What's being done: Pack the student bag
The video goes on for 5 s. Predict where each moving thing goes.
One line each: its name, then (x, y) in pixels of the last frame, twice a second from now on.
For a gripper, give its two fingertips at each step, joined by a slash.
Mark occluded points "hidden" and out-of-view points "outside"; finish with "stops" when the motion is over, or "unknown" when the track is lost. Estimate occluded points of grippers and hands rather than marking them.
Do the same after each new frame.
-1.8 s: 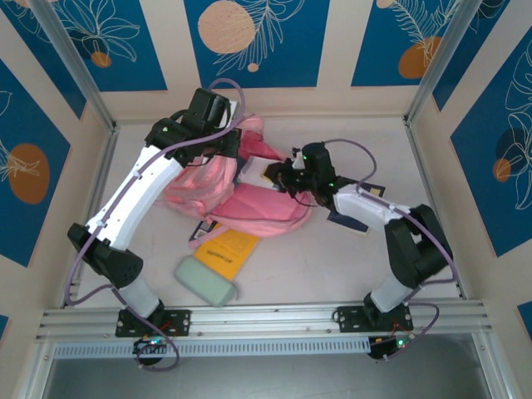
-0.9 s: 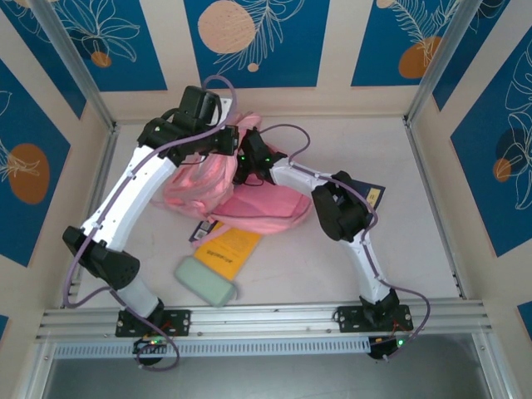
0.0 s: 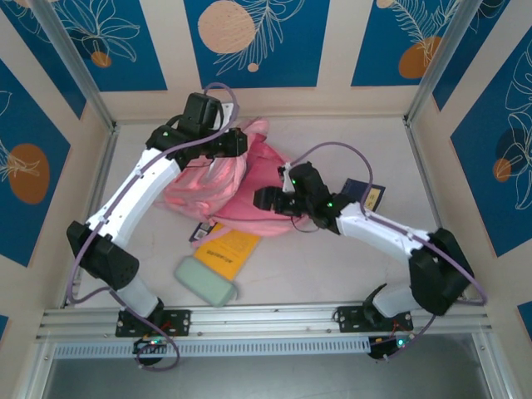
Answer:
mint green pencil case: (205, 281) (205, 281) (205, 281) (205, 281) (204, 282) (206, 269) (210, 244) (224, 226) (227, 221) (254, 216) (319, 209)
robot's left gripper: (242, 144)/(245, 144) (274, 176)/(284, 176) (209, 198)/(238, 193) (172, 278)/(200, 260) (183, 288)/(205, 265) (189, 281)/(203, 265) (193, 243)/(204, 227) (208, 225)/(217, 208) (215, 221)/(224, 203) (217, 224)/(231, 198) (236, 175)/(264, 168)
robot's right gripper: (254, 198)/(268, 201) (290, 215)/(301, 216) (283, 234)/(296, 231) (289, 232)/(307, 231) (298, 233)/(316, 233) (301, 235)/(319, 236) (293, 231)/(310, 233) (258, 221)/(274, 222) (229, 228)/(242, 226) (236, 223)/(244, 223) (315, 214)/(322, 216)

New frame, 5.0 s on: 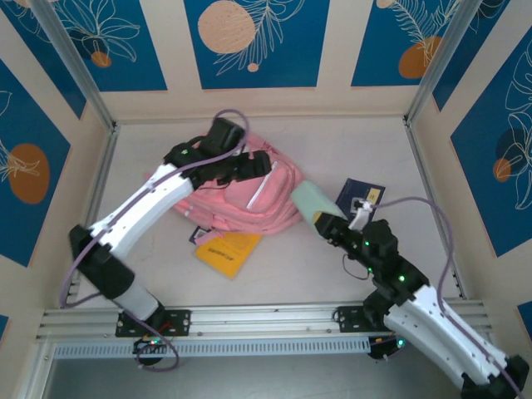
mint green pencil case: (319, 209) (336, 214) (338, 210) (336, 207) (325, 203) (309, 198) (293, 193) (288, 190) (287, 199) (283, 204) (264, 179)
robot's left gripper: (237, 174)/(265, 168) (260, 172)/(282, 178) (267, 187)/(280, 189) (267, 180)/(267, 180) (256, 161)/(256, 161) (248, 169)/(261, 170) (260, 173)/(281, 184) (263, 172)/(279, 181) (255, 164)/(256, 164) (228, 145)/(229, 145) (234, 142)/(234, 142)
robot's right gripper: (316, 214)/(323, 216) (332, 221)/(341, 223) (334, 216)/(343, 219) (333, 213)/(342, 216) (312, 203)/(317, 208) (290, 188)/(292, 194) (286, 186)/(288, 191) (285, 186)/(287, 192) (288, 190)/(291, 195) (286, 209)/(291, 213) (263, 177)/(271, 176)

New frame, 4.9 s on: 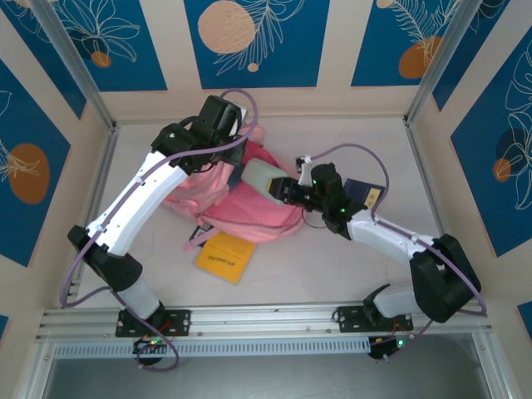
pink backpack: (234, 187) (233, 186) (232, 185) (232, 183) (232, 182) (231, 182) (230, 179) (229, 175) (228, 175) (232, 180) (232, 180)
mint green pencil case: (267, 180) (253, 173) (245, 165) (238, 157) (236, 153) (242, 154) (240, 151) (232, 145) (230, 145) hidden hidden
robot's left gripper: (233, 144)/(234, 144) (233, 139)/(234, 139) (231, 136)/(232, 137) (234, 137)/(234, 137) (232, 136)/(233, 136) (233, 136)/(234, 136) (236, 137)/(236, 137) (239, 138)/(239, 138) (244, 139)/(244, 139) (259, 175)/(275, 178) (257, 170)/(276, 176)
robot's right gripper: (269, 184)/(276, 186) (252, 181)/(259, 174) (257, 169)/(264, 161) (250, 167)/(257, 159) (238, 159)/(248, 147) (258, 176)/(270, 166) (266, 167)/(267, 167) (246, 151)/(247, 151) (267, 163)/(276, 160) (334, 183)/(343, 186) (345, 204)/(352, 209)

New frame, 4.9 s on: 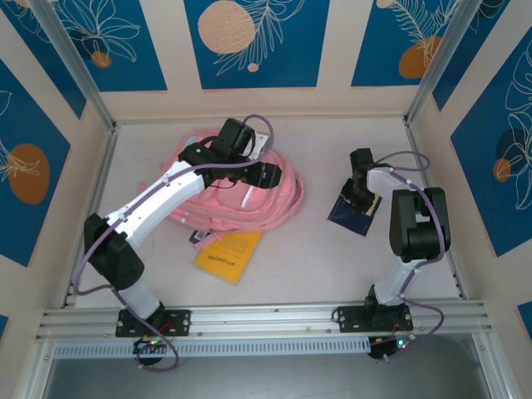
navy book with yellow label: (357, 207) (345, 222) (340, 229) (338, 228) (335, 227) (332, 225) (328, 220) (331, 223) (310, 217) (296, 213) (297, 211)
robot's left gripper: (257, 172)/(277, 178) (257, 170)/(276, 175) (267, 179)/(284, 183) (304, 226)/(318, 231) (305, 235)/(318, 239) (305, 236)/(318, 240) (305, 236)/(317, 240) (295, 226)/(311, 231) (259, 215)/(279, 214) (273, 211)/(283, 208) (279, 212)/(283, 210)
robot's right gripper: (346, 202)/(354, 207) (336, 221)/(342, 225) (334, 224)/(350, 236) (349, 217)/(367, 238) (345, 214)/(359, 231) (342, 218)/(352, 229) (339, 217)/(342, 221) (341, 220)/(342, 221) (325, 211)/(325, 211) (307, 208)/(307, 208) (306, 205)/(306, 205)

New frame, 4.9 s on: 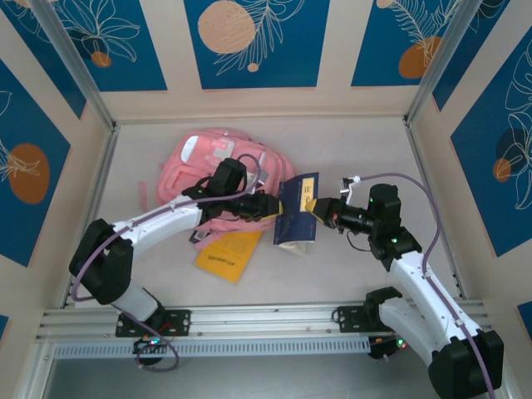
navy book with yellow label: (297, 211) (300, 209) (296, 212) (286, 220) (278, 222) (278, 222) (260, 182) (248, 158) (247, 155) (250, 156) (270, 162)
robot's left gripper: (278, 213)/(282, 211) (284, 210)/(284, 210) (275, 210)/(275, 210) (267, 216)/(267, 216) (264, 221)/(270, 220) (270, 223)/(271, 223) (254, 182)/(255, 182) (240, 163)/(240, 162) (241, 167)/(242, 165) (245, 166)/(245, 164) (248, 171)/(249, 167)
robot's right gripper: (306, 206)/(307, 206) (307, 202)/(307, 203) (307, 213)/(309, 216) (303, 227)/(311, 237) (289, 226)/(294, 231) (290, 225)/(298, 232) (304, 200)/(312, 207) (277, 189)/(280, 197) (269, 169)/(269, 176) (268, 163)/(268, 168) (271, 166)/(271, 167)

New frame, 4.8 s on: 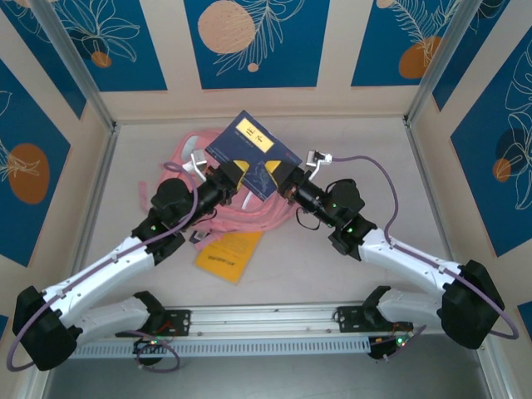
pink backpack: (230, 180) (230, 180) (230, 180) (230, 180) (231, 181) (234, 185) (238, 191) (242, 195) stops
navy book with yellow label: (254, 155) (293, 171) (323, 195) (329, 201) (327, 198) (316, 193) (303, 187) (292, 185) (289, 197) (286, 209) (273, 198)
robot's left gripper: (247, 166)/(247, 165) (235, 177)/(251, 171) (252, 173)/(275, 177) (254, 178)/(264, 179) (261, 179)/(261, 179) (245, 159)/(245, 159) (242, 168)/(258, 172) (262, 174)/(283, 187) (273, 179)/(275, 181) (250, 154)/(250, 154) (242, 147)/(242, 147)
robot's right gripper: (268, 163)/(268, 164) (303, 178)/(304, 179) (330, 202)/(332, 203) (336, 206)/(338, 207) (337, 201)/(338, 202) (324, 195)/(325, 196) (299, 181)/(299, 183) (297, 181)/(297, 183) (297, 183)/(298, 185) (294, 204)/(295, 206) (285, 209)/(286, 210)

